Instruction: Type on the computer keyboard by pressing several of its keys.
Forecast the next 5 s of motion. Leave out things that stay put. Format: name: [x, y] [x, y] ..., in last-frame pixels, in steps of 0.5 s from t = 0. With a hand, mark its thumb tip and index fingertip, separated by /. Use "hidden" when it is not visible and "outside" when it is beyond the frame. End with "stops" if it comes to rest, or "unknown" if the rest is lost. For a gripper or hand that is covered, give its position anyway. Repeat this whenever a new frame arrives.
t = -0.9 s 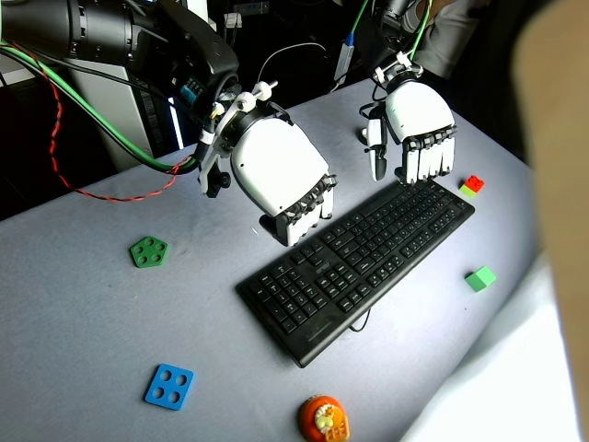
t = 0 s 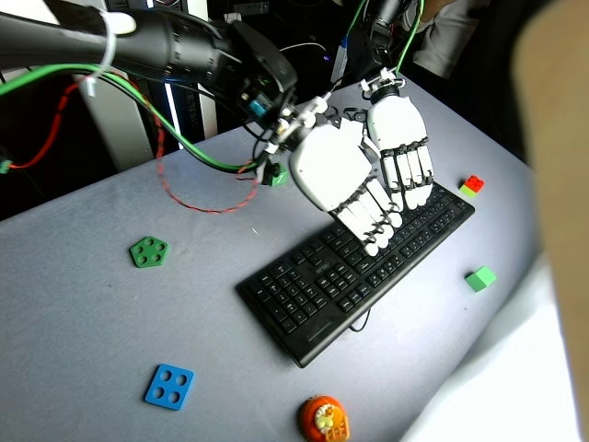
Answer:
left white robot hand: [377, 189]/[398, 224] [383, 195]/[399, 227] [390, 199]/[401, 230] [394, 199]/[404, 226] [391, 200]/[403, 227] [389, 200]/[399, 229] [382, 197]/[394, 230] [375, 193]/[389, 231] [332, 206]/[346, 249] [318, 193]/[341, 239] [311, 199]/[333, 240]
right white robot hand: [368, 175]/[398, 210] [371, 182]/[399, 216] [375, 184]/[404, 219] [378, 185]/[406, 217] [378, 186]/[405, 219] [378, 186]/[407, 220] [377, 183]/[412, 218] [376, 180]/[417, 216] [376, 172]/[423, 203] [387, 168]/[445, 194] [376, 173]/[430, 198]

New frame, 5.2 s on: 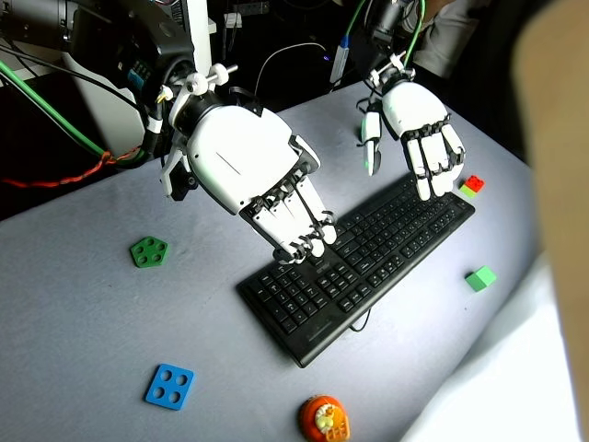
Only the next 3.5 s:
left white robot hand: [308, 201]/[329, 240] [308, 199]/[329, 238] [307, 199]/[329, 237] [306, 199]/[329, 237] [306, 199]/[329, 237] [306, 199]/[329, 237] [306, 197]/[329, 235] [294, 196]/[294, 204]
right white robot hand: [372, 175]/[424, 199] [367, 185]/[416, 209] [364, 193]/[410, 218] [376, 201]/[415, 221] [382, 198]/[428, 218] [376, 188]/[443, 212] [384, 177]/[446, 203] [405, 175]/[431, 175]

